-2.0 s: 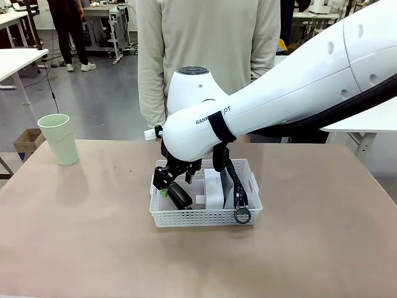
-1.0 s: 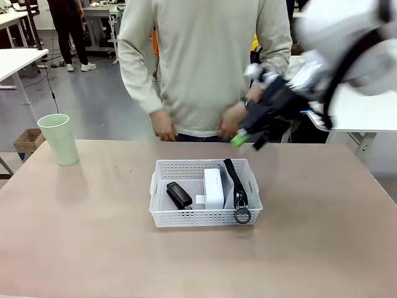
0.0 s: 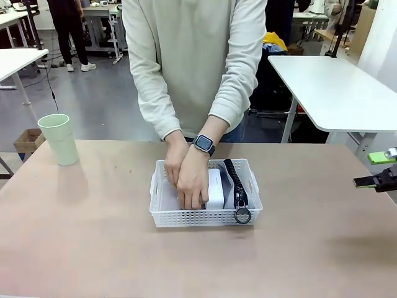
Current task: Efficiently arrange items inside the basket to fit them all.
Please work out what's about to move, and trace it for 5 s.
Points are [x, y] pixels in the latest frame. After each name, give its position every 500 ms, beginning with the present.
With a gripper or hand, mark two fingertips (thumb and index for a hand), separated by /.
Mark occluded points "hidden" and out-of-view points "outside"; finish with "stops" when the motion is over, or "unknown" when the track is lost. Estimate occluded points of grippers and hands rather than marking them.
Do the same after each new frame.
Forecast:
hand on the left: [185, 185]/[179, 192] [185, 152]/[183, 158] [176, 129]/[176, 135] [156, 152]/[152, 160] outside outside [153, 156]/[148, 165] [156, 155]/[152, 164] [161, 153]/[157, 162] [166, 152]/[162, 161] [166, 151]/[162, 160]
hand on the right: [180, 199]/[184, 209] [196, 161]/[200, 167] [216, 132]/[221, 135] [223, 148]/[226, 156] [223, 151]/[226, 160] [223, 151]/[226, 160] [223, 151]/[226, 160] [225, 151]/[229, 160] [228, 150]/[231, 159] stops
robot's left gripper: outside outside outside [31, 136]/[34, 164] outside outside [3, 135]/[1, 129] [39, 164]/[36, 152] [37, 163]/[33, 152] [50, 168]/[44, 156] [58, 165]/[51, 151]

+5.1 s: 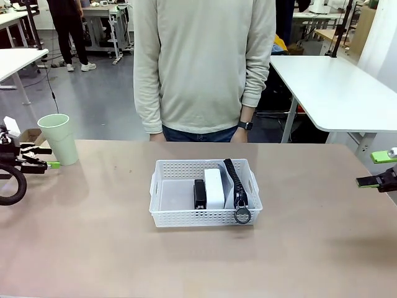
light green cup: [60, 139] [60, 139] [61, 139] [62, 139] [63, 139] [60, 139] [46, 139] [15, 135] [4, 134] [29, 138] [88, 146]
hand on the left: [166, 151]/[162, 160] [169, 150]/[165, 159] [169, 151]/[165, 160] [169, 151]/[165, 160] [168, 150]/[164, 159] [170, 150]/[165, 159] [171, 149]/[167, 158] [172, 148]/[168, 157] [174, 148]/[169, 157] [174, 148]/[170, 157] outside
robot's left gripper: [59, 166]/[52, 152] [64, 165]/[57, 151] [71, 161]/[62, 148] [72, 145]/[63, 133] [70, 137]/[64, 129] [69, 138]/[63, 130] [51, 137]/[48, 129] outside outside [27, 118]/[22, 119] [123, 117]/[103, 121]

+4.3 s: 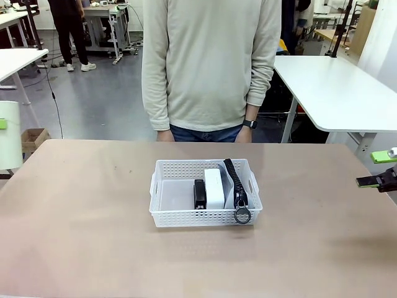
light green cup: [6, 135] [64, 143] [123, 151] [149, 156] [164, 168] [174, 178] [178, 185] stops
robot's left gripper: [5, 126]/[4, 125] [80, 107]/[65, 111] [165, 145]/[141, 148] [166, 141]/[143, 144] [185, 153]/[158, 159] [188, 166]/[161, 170] [195, 174]/[168, 175] [196, 181]/[169, 181] [197, 180]/[168, 179] [197, 176]/[168, 176] [199, 166]/[169, 167]

